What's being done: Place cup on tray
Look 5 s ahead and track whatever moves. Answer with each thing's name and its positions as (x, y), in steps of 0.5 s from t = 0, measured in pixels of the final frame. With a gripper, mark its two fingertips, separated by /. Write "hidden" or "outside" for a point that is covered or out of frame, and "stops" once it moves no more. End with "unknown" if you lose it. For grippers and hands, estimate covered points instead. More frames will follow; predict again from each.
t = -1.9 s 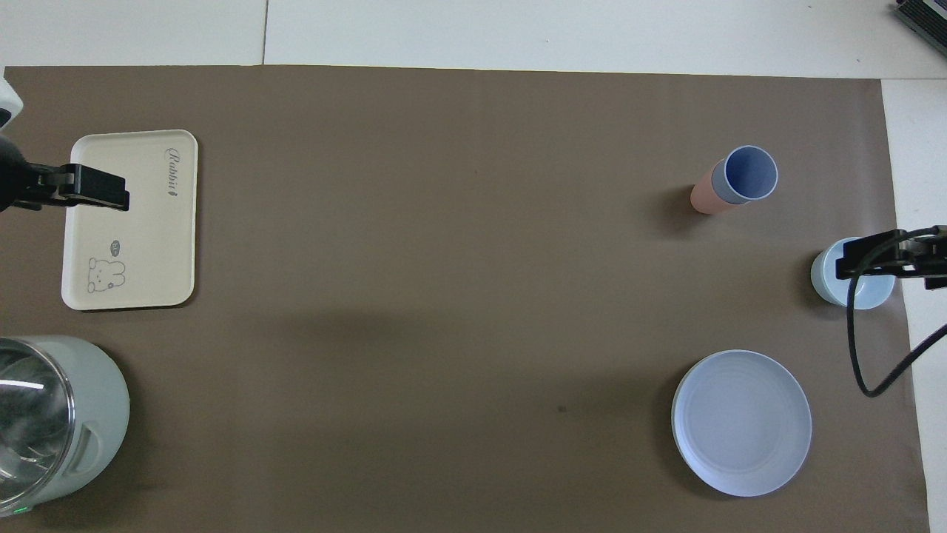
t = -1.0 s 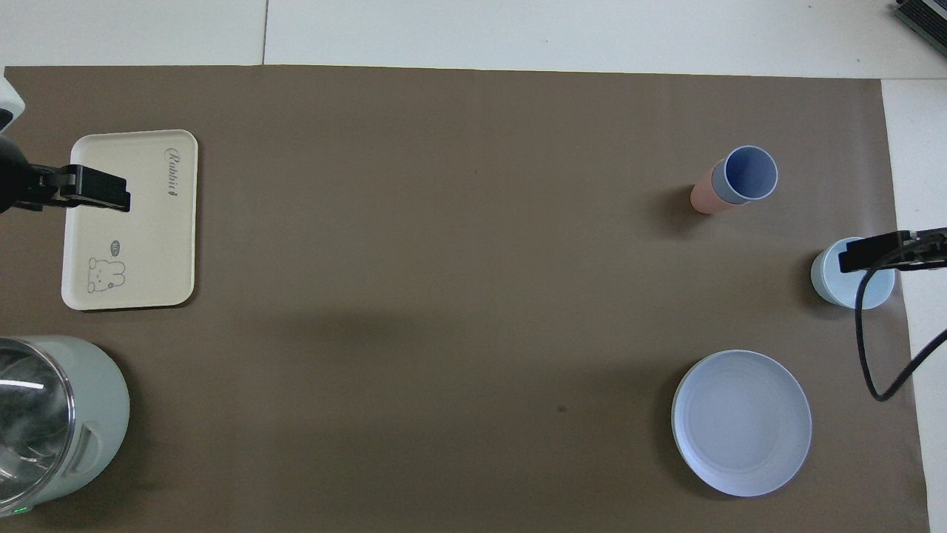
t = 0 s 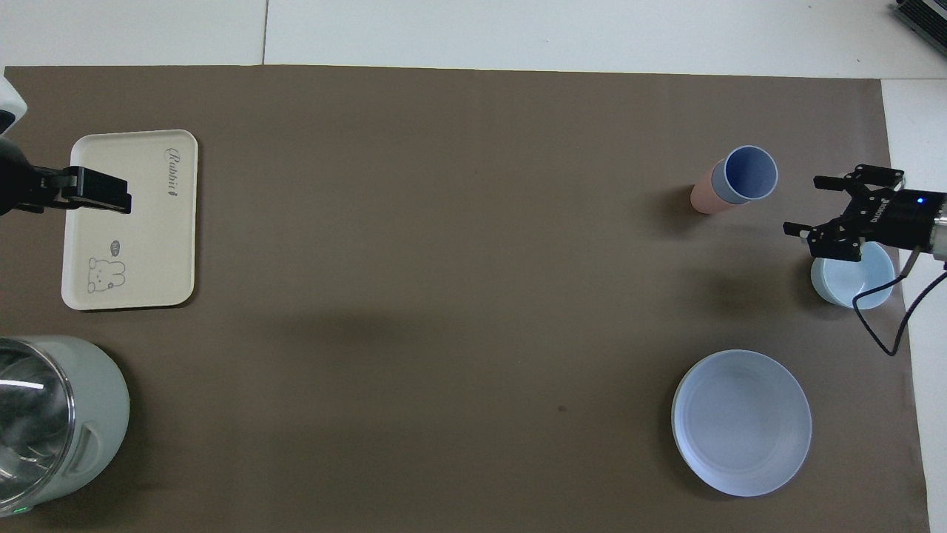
blue ribbed cup: (738, 178) (738, 178) (737, 178) (736, 178) (735, 178) (741, 171) (703, 172) (612, 194) (542, 226) (527, 238) (527, 238)
pink cup: (725, 185) (725, 185) (724, 186) (724, 186) (721, 185) (728, 182) (704, 188) (628, 207) (567, 242) (557, 251) (556, 252)
robot's left gripper: (121, 203)/(39, 203) (128, 209)/(46, 208) (121, 212)/(70, 212) (130, 210)/(48, 211) (130, 210)/(47, 211) (119, 213)/(74, 216) (113, 215)/(93, 216) (142, 211)/(60, 216) (308, 206)/(249, 221) (425, 184)/(382, 212) (480, 192)/(441, 218)
robot's right gripper: (816, 183)/(787, 225) (763, 186)/(739, 224) (746, 173)/(720, 211) (738, 169)/(711, 206) (733, 168)/(710, 201) (748, 161)/(725, 198) (701, 173)/(670, 215) (600, 195)/(568, 243) (571, 214)/(538, 267) (563, 219)/(531, 272) (563, 219)/(531, 272)

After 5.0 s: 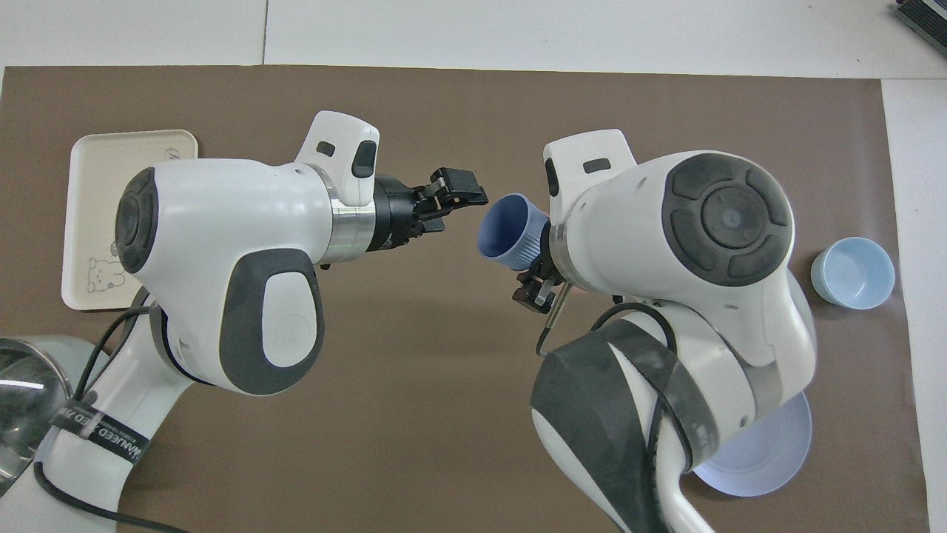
blue ribbed cup: (527, 238) (527, 238) (527, 228) (482, 186) (330, 147) (214, 156) (101, 169) (92, 178) stops
pink cup: (556, 252) (556, 252) (563, 252) (564, 250) (613, 197) (649, 174) (684, 153) (708, 186) (710, 195) stops
robot's left gripper: (481, 192)/(441, 219) (496, 224)/(479, 233) (483, 221)/(480, 223) (439, 177)/(435, 180) (291, 132)/(287, 134) (63, 141)/(60, 142) (41, 161)/(38, 163) (43, 171)/(39, 172) (55, 172)/(50, 173) (60, 164)/(28, 173) (31, 181)/outside
robot's right gripper: (563, 219)/(531, 272) (564, 220)/(532, 273) (570, 217)/(537, 269) (572, 218)/(539, 270) (628, 172)/(590, 219) (706, 115)/(670, 154) (717, 141)/(686, 174) (725, 174)/(700, 208) (723, 177)/(698, 211) (732, 165)/(702, 206) (775, 170)/(748, 215)

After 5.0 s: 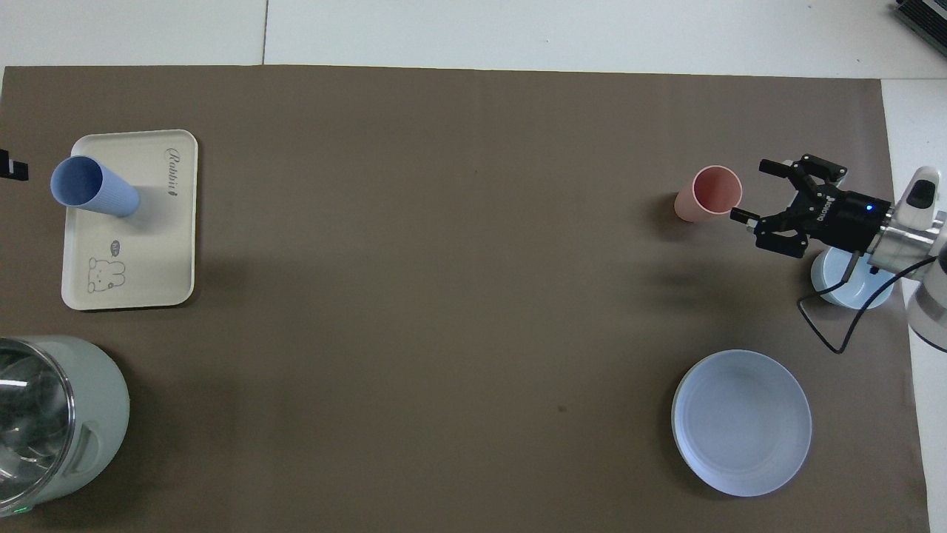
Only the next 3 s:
robot's left gripper: (25, 178)/outside (86, 209)/(28, 200) (85, 223)/(2, 212) (106, 218)/(25, 224) (106, 213)/(25, 220) (104, 212)/(23, 220) (89, 224)/(4, 232)
robot's right gripper: (770, 169)/(743, 213) (804, 199)/(769, 243) (778, 231)/(720, 264) (837, 258)/(759, 267) (942, 270)/(854, 269) (931, 272)/(845, 271) (910, 257)/(828, 256)

